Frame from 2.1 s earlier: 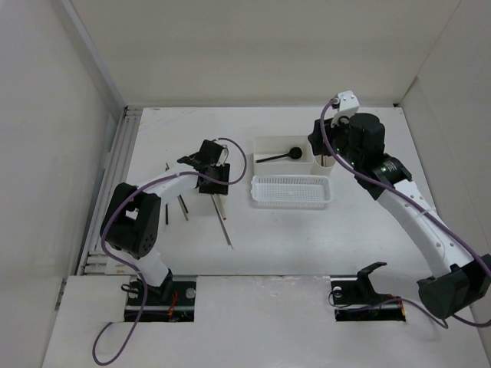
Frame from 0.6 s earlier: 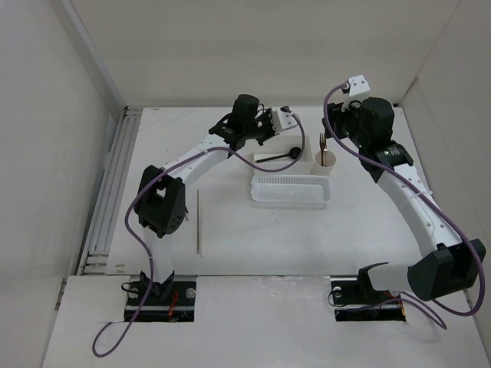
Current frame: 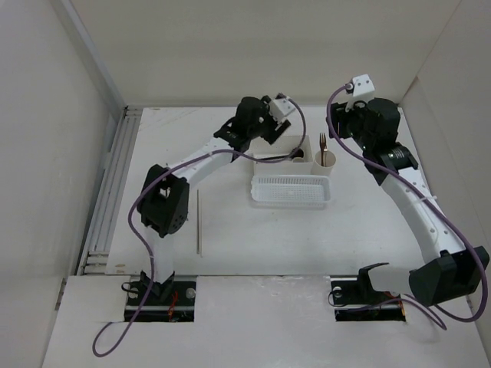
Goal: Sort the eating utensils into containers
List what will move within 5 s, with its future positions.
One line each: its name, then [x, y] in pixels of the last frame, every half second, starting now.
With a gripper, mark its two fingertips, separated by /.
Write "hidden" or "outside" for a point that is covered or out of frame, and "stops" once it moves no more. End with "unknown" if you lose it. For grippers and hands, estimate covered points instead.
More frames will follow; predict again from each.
white chopstick: hidden [163, 201] [163, 201] [163, 201] [163, 201] [163, 201] [160, 200] [159, 192] [198, 155] [272, 168] [288, 183]
black chopstick: hidden [166, 195] [166, 195] [166, 195] [166, 195] [166, 195] [169, 196] [176, 198] [176, 198] [176, 198] hidden
silver chopstick: [177, 192] [177, 192] [177, 192] [177, 192] [177, 192] [177, 192] [179, 193] [187, 195] [187, 195] [187, 195] hidden
black chopstick: hidden [177, 188] [177, 188] [177, 188] [177, 188] [177, 188] [182, 187] [204, 182] [204, 182] [204, 182] hidden
robot's left gripper: [271, 115]/[281, 128] [145, 154]/[154, 153] [156, 195]/[162, 196] [161, 198]/[167, 200] [156, 197]/[161, 199] [158, 197]/[164, 199] [159, 197]/[163, 198] [159, 194]/[160, 194] [215, 145]/[216, 146] [288, 172]/[288, 173] [297, 169]/[297, 185]
robot's right gripper: [327, 117]/[345, 111] [297, 128]/[314, 120] [284, 134]/[300, 127] [288, 133]/[304, 126] [289, 133]/[306, 126] [291, 132]/[308, 125] [294, 131]/[311, 124] [296, 131]/[313, 124] [312, 120]/[330, 115] [335, 111]/[355, 106] [335, 113]/[356, 106]

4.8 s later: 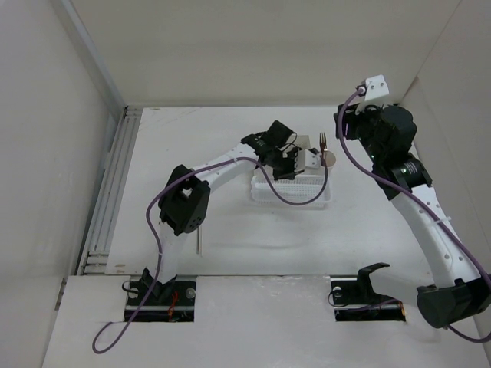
white chopstick: [288, 180] [288, 187] [288, 191] [288, 191] [288, 191] [288, 191] [288, 191] [288, 191] [288, 191] [289, 185] [289, 185]
black chopstick: hidden hidden [176, 198] [176, 198] [175, 197] [181, 174] [223, 157] [278, 172] [288, 193] [288, 202] [288, 202]
robot's left gripper: [295, 178]/[295, 179] [292, 167]/[294, 182] [178, 162]/[181, 163] [166, 194]/[173, 197] [170, 195]/[176, 198] [171, 190]/[172, 190] [223, 149]/[224, 150] [287, 168]/[287, 169] [290, 173]/[289, 191] [222, 137]/[223, 139] [190, 166]/[197, 171]
robot's right gripper: [335, 113]/[356, 107] [330, 115]/[349, 108] [302, 121]/[320, 113] [292, 125]/[310, 117] [294, 124]/[312, 117] [295, 123]/[313, 116] [322, 107]/[342, 103] [332, 106]/[352, 101] [336, 106]/[358, 100] [332, 110]/[353, 103] [308, 116]/[328, 108]

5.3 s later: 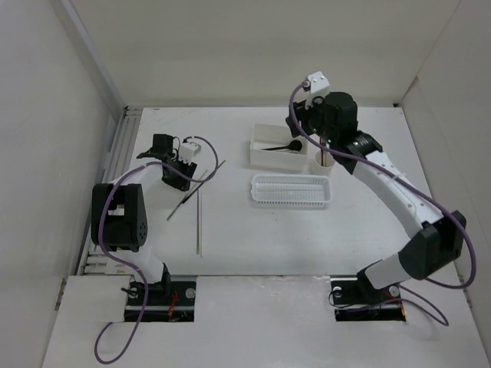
white rectangular box: [279, 147] [279, 147] [279, 147] [280, 148] [279, 147] [279, 148] [279, 150] [283, 155] stops
black spoon: [280, 147] [280, 147] hidden hidden [280, 147] [280, 147] [282, 150] [287, 158] stops
robot's left gripper: [181, 183]/[189, 187] [181, 183]/[189, 187] [181, 183]/[189, 187] [184, 184]/[192, 188] [186, 186]/[194, 190] [186, 186]/[194, 190] [186, 187]/[191, 190] [185, 187]/[191, 191] [184, 187]/[192, 191] [182, 185]/[191, 189] [165, 200]/[172, 207]
robot's right gripper: [286, 119]/[303, 111] [254, 164]/[265, 148] [258, 163]/[263, 156] [264, 165]/[264, 165] [258, 157]/[263, 144] [256, 159]/[262, 148] [259, 156]/[260, 155] [264, 163]/[264, 162] [268, 168]/[268, 168] [267, 175]/[269, 161] [264, 143]/[270, 126]

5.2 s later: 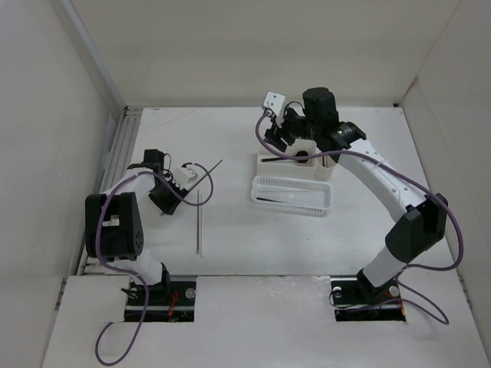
silver chopstick: [184, 194] [182, 188] [181, 173] [195, 166] [247, 178] [284, 192] [288, 203] [288, 208] stops
robot's left gripper: [165, 205]/[172, 212] [165, 196]/[170, 201] [169, 185]/[169, 186] [183, 167]/[184, 168] [253, 171]/[254, 172] [272, 189]/[271, 192] [276, 154]/[284, 178] [196, 94]/[223, 113] [184, 173]/[204, 187] [196, 173]/[206, 180] [199, 180]/[200, 180]
robot's right gripper: [263, 140]/[270, 122] [268, 139]/[276, 122] [275, 138]/[284, 121] [286, 130]/[298, 114] [307, 117]/[322, 103] [330, 105]/[349, 92] [325, 113]/[343, 99] [314, 114]/[332, 99] [284, 121]/[299, 105] [285, 124]/[300, 108] [286, 124]/[303, 107]

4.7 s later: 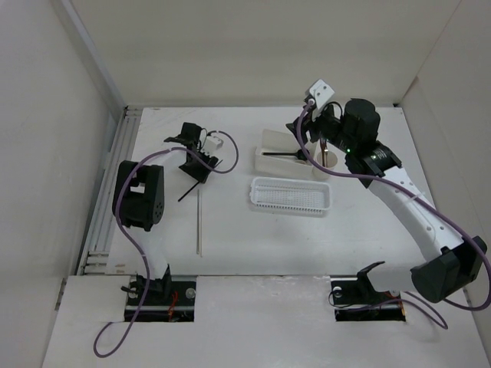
silver chopstick: [198, 222] [198, 222] [198, 222] [198, 222] [198, 222] [198, 222] [198, 222] [198, 222] [196, 222] [180, 213] [178, 204]
black chopstick: [200, 181] [196, 173] [214, 163] [273, 183] [294, 189] [291, 196] stops
robot's left gripper: [195, 175]/[205, 182] [198, 179]/[199, 180] [216, 163]/[216, 164] [271, 184]/[271, 186] [294, 182]/[294, 189] [266, 138]/[276, 150] [183, 190]/[199, 199] [183, 204]/[198, 216] [190, 209]/[200, 217] [185, 207]/[186, 207] [210, 162]/[211, 163]
robot's right gripper: [286, 123]/[302, 107] [286, 124]/[303, 107] [288, 123]/[304, 106] [300, 117]/[318, 101] [311, 118]/[330, 102] [312, 119]/[331, 100] [284, 126]/[300, 107] [279, 123]/[296, 104] [284, 120]/[303, 102] [285, 120]/[305, 103] [289, 118]/[309, 101]

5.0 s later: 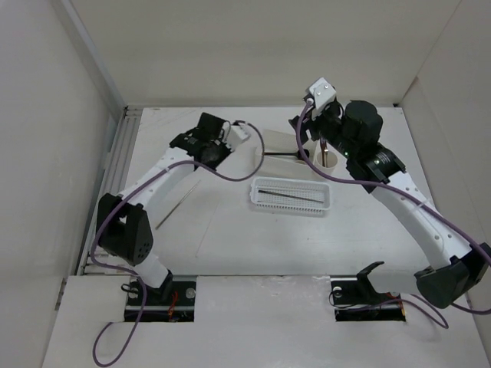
silver chopstick: [178, 204] [178, 204] [178, 204] [174, 196] [191, 183] [258, 190] [289, 196] stops
white chopstick: [208, 228] [208, 228] [208, 228] [208, 228] [208, 228] [208, 228] [208, 228] [208, 228] [208, 228] [207, 227] [202, 219]
robot's left gripper: [217, 162]/[217, 163] [196, 167]/[214, 185] [167, 196]/[185, 211] [173, 200]/[174, 200] [186, 181]/[186, 182] [270, 181]/[271, 182] [287, 188]/[287, 192] [261, 159]/[272, 183] [194, 211]/[209, 228] [205, 215]/[215, 229] [209, 216]/[210, 217]
robot's right gripper: [290, 118]/[310, 101] [300, 113]/[320, 96] [293, 118]/[310, 100] [292, 119]/[310, 100] [295, 117]/[314, 98] [306, 110]/[326, 92] [314, 117]/[337, 97] [307, 116]/[328, 97] [287, 121]/[304, 102] [283, 122]/[302, 103] [290, 117]/[311, 99]

